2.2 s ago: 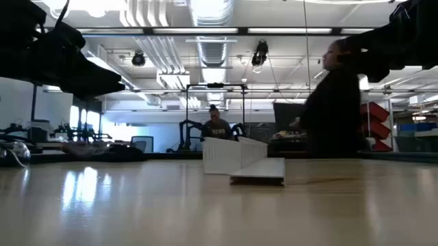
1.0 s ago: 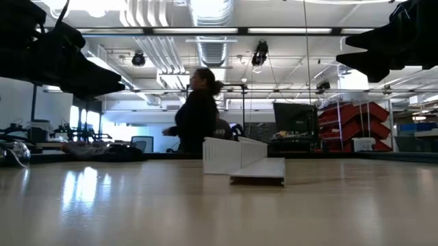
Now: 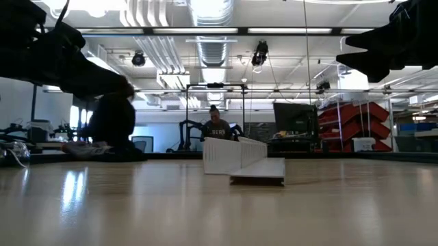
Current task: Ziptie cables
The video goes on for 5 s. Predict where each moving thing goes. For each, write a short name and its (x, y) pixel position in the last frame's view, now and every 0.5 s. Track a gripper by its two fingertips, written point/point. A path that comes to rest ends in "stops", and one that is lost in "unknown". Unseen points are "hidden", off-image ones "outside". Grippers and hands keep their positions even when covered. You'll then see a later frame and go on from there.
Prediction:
left gripper: (122, 77)/(125, 87) (122, 77)/(125, 87) (122, 77)/(125, 87) (122, 77)/(125, 87) (122, 77)/(125, 87) (122, 75)/(125, 86) (123, 71)/(126, 83) (124, 54)/(127, 71) (130, 62)/(133, 81) (140, 78)/(142, 95) (143, 81)/(148, 96)
right gripper: (345, 41)/(336, 58) (345, 41)/(336, 58) (345, 41)/(336, 58) (345, 41)/(336, 58) (345, 41)/(336, 58) (345, 38)/(336, 58) (345, 32)/(336, 58) (350, 35)/(336, 60) (355, 67)/(340, 92) outside outside

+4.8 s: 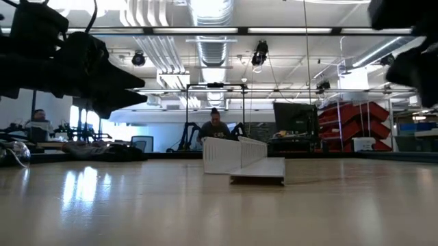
white slotted cable duct: (234, 154) (234, 154) (234, 154) (234, 154) (242, 154) (280, 152) (296, 152) stops
flat white duct cover: (261, 170) (261, 170) (261, 170) (261, 170) (272, 169) (327, 163) (349, 161) stops
multicoloured cable bundle: hidden hidden hidden (407, 66) (402, 68) (408, 68) (397, 81) (383, 103) (378, 113) (376, 115) (373, 116)
left gripper: (145, 83)/(148, 98) (141, 77)/(147, 94) (144, 81)/(148, 96) (164, 113)/(162, 122) (220, 162)/(217, 166) (281, 162)/(278, 166) (191, 153)/(188, 155) outside outside outside outside
right gripper: outside outside outside (387, 57)/(392, 63) (354, 29)/(360, 35) (355, 13)/(361, 18) (350, 28)/(356, 35) (339, 61)/(345, 69) (331, 76)/(338, 84) (327, 78)/(333, 86) (322, 81)/(329, 89)

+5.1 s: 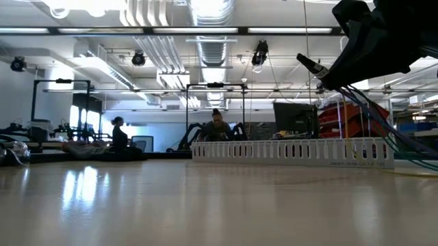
multicoloured cable bundle: (373, 116) (373, 116) (373, 116) (373, 116) (373, 116) (372, 116) (369, 116) (367, 116) (363, 114) (359, 103) (357, 98)
black zip tie: hidden hidden hidden hidden hidden hidden hidden hidden (92, 154) (149, 134) (136, 149)
left gripper: outside outside outside outside outside outside outside outside (159, 133)/(156, 135) (246, 89)/(243, 92) (242, 119)/(239, 123)
right gripper: (321, 82)/(328, 90) (321, 82)/(328, 90) (321, 82)/(328, 90) (321, 82)/(328, 90) (321, 82)/(328, 90) (319, 82)/(326, 89) (317, 81)/(324, 89) (315, 81)/(321, 89) (310, 78)/(317, 87) (305, 58)/(312, 67) (304, 49)/(310, 57)

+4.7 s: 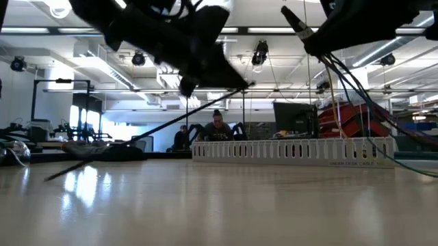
multicoloured cable bundle: (357, 97) (357, 99) (358, 102) (359, 103) (359, 103) (359, 113) (346, 112) (332, 111) (322, 121) (280, 146) (236, 175)
black zip tie: (150, 133) (127, 160) (127, 171) (138, 171) (144, 169) (145, 131) (182, 105) (218, 79) (215, 134) (207, 184) (218, 188)
left gripper: (248, 85)/(246, 89) (237, 142)/(234, 146) (236, 166)/(231, 169) (243, 166)/(237, 169) (246, 166)/(241, 169) (242, 92)/(239, 95) (232, 59)/(230, 63) (223, 26)/(221, 30) (200, 72)/(198, 77) (188, 132)/(187, 137) (183, 150)/(182, 155)
right gripper: (304, 46)/(310, 55) (303, 50)/(310, 59) (306, 54)/(312, 63) (307, 56)/(313, 64) (307, 56)/(313, 64) (313, 67)/(320, 76) (297, 50)/(303, 59) (280, 33)/(285, 42) (264, 38)/(268, 47) (188, 61)/(192, 71) (101, 60)/(105, 72)

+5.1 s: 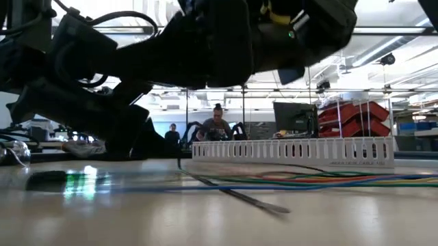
white slotted cable duct: (296, 152) (296, 152) (296, 152) (296, 152) (296, 152) (295, 152) (288, 152) stops
multicoloured cable bundle: (229, 181) (212, 180) (212, 180) (209, 176) (209, 176) (206, 175) (205, 174) (206, 176) (207, 177) (208, 178) (211, 180)
black zip tie: (220, 189) (207, 189) (192, 182) (194, 176) (194, 176) (195, 179) (196, 180) (175, 190) (158, 195) (155, 195) (161, 194)
left gripper: (181, 152)/(179, 156) (188, 143)/(186, 148) (200, 132)/(198, 137) (204, 129)/(202, 135) (204, 129)/(202, 135) (207, 129)/(205, 135) (209, 131)/(207, 136) (210, 134)/(208, 139) (214, 130)/(212, 136) (214, 131)/(212, 137) (211, 134)/(209, 140)
right gripper: (88, 57)/(92, 69) (218, 33)/(222, 66) (435, 189)/(437, 193) (315, 157)/(321, 159) outside (319, 154)/(323, 155) (281, 141)/(286, 143) (297, 163)/(303, 165) (270, 167)/(274, 169) (276, 165)/(282, 167) (281, 144)/(286, 148)

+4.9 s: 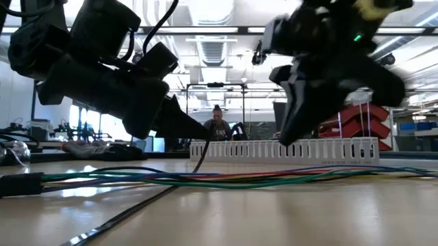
black zip tie: (160, 195) (166, 193) (170, 191) (169, 192) (165, 192) (162, 193) (159, 193) (157, 193) (156, 193) stops
right gripper: (280, 143)/(285, 146) (284, 150)/(291, 153) (288, 159)/(295, 162) (291, 169)/(299, 171) (304, 160)/(311, 163) (328, 166)/(333, 168) (319, 160)/(324, 161) (302, 163)/(309, 165) (293, 165)/(301, 168) (288, 166)/(298, 167) (290, 167)/(297, 167)

